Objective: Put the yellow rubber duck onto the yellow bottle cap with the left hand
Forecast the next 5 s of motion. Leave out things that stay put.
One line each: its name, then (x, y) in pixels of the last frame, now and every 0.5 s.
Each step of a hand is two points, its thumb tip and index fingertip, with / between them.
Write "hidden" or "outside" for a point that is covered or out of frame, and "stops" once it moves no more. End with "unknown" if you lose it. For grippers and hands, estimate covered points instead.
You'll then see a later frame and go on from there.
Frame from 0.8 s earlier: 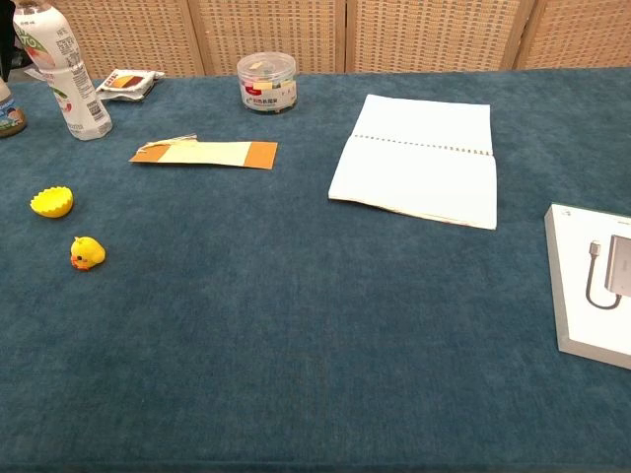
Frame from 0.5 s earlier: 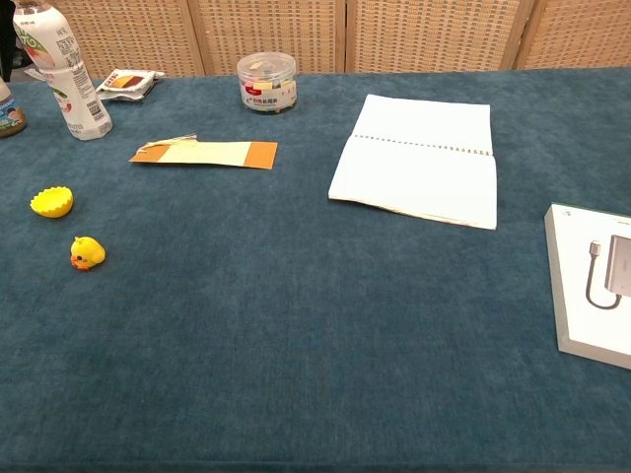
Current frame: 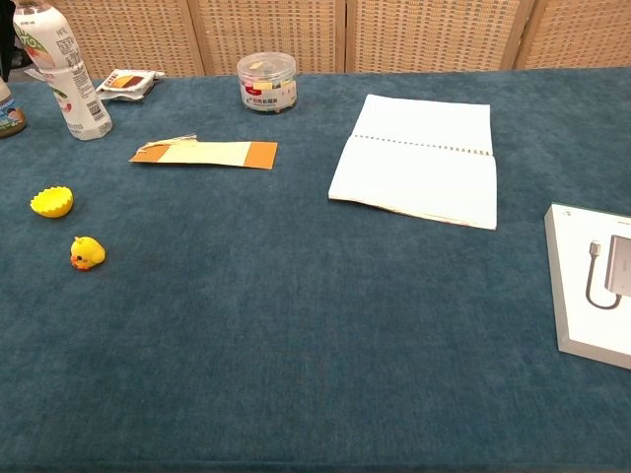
yellow rubber duck: (88, 253) (88, 253) (88, 253) (88, 253) (88, 253) (88, 253) (88, 253) (88, 253) (88, 253) (84, 253) (76, 246)
left robot hand: outside outside outside (7, 225)/(27, 147) (32, 248)/(68, 183) (58, 252)/(91, 195) (68, 261)/(96, 213) (75, 265)/(98, 226) (80, 266)/(97, 236) (74, 265)/(88, 239) (67, 257)/(79, 232)

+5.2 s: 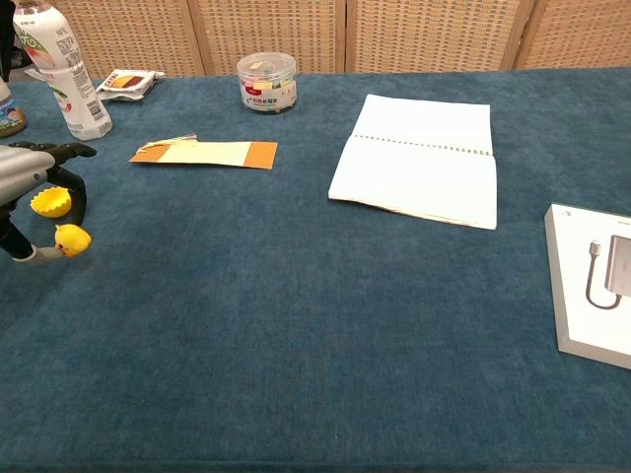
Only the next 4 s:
yellow rubber duck: (72, 240) (27, 185) (17, 179) (32, 179) (41, 188) (47, 196) stops
left robot hand: (63, 252)/(75, 228) (17, 196)/(30, 171) (8, 190)/(21, 165) (24, 190)/(34, 166) (32, 198)/(43, 174) (35, 206)/(44, 175) (36, 201)/(46, 161) outside outside

